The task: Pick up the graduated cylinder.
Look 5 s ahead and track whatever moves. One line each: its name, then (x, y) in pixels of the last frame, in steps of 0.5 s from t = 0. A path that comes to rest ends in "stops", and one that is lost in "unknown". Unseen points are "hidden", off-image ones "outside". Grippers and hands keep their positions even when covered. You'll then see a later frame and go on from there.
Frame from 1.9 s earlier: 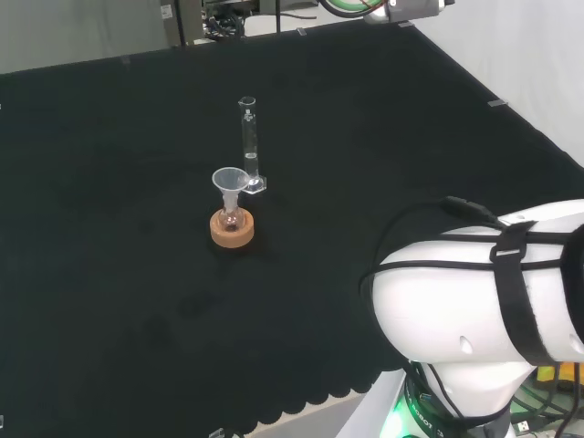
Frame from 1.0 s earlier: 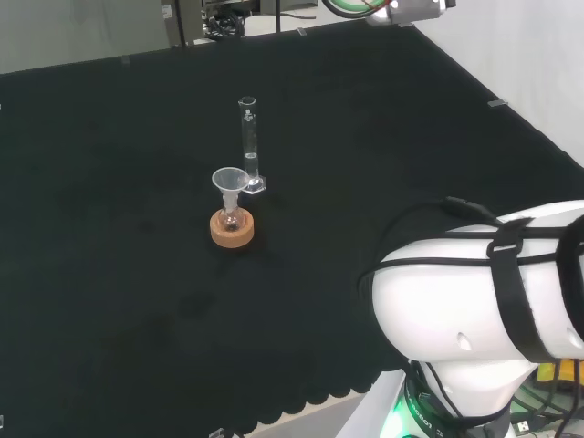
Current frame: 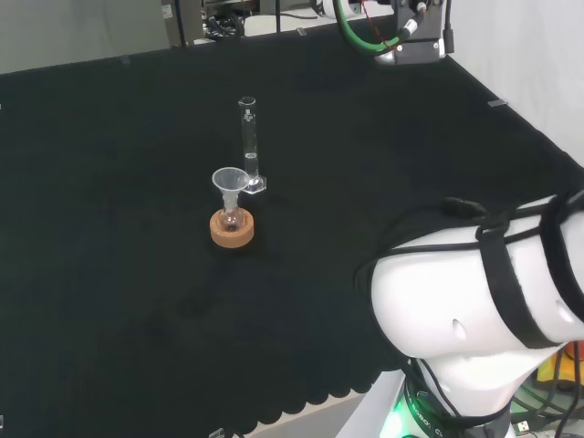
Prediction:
robot's hand: outside (325, 12) (312, 42) (300, 65) (287, 75) (276, 99) (273, 117) (267, 131) (255, 133) (250, 136) (244, 136)

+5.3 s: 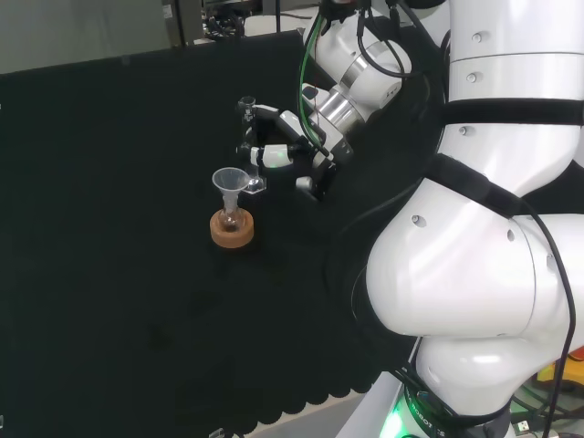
clear glass graduated cylinder: (251, 147) (251, 147) (251, 147) (251, 147) (251, 147) (251, 147) (251, 147) (251, 147) (253, 145) (254, 139) (262, 131)
robot's hand: (242, 138) (241, 143) (239, 139) (240, 143) (243, 135) (241, 136) (242, 136) (242, 138) (247, 146) (248, 141) (256, 135)

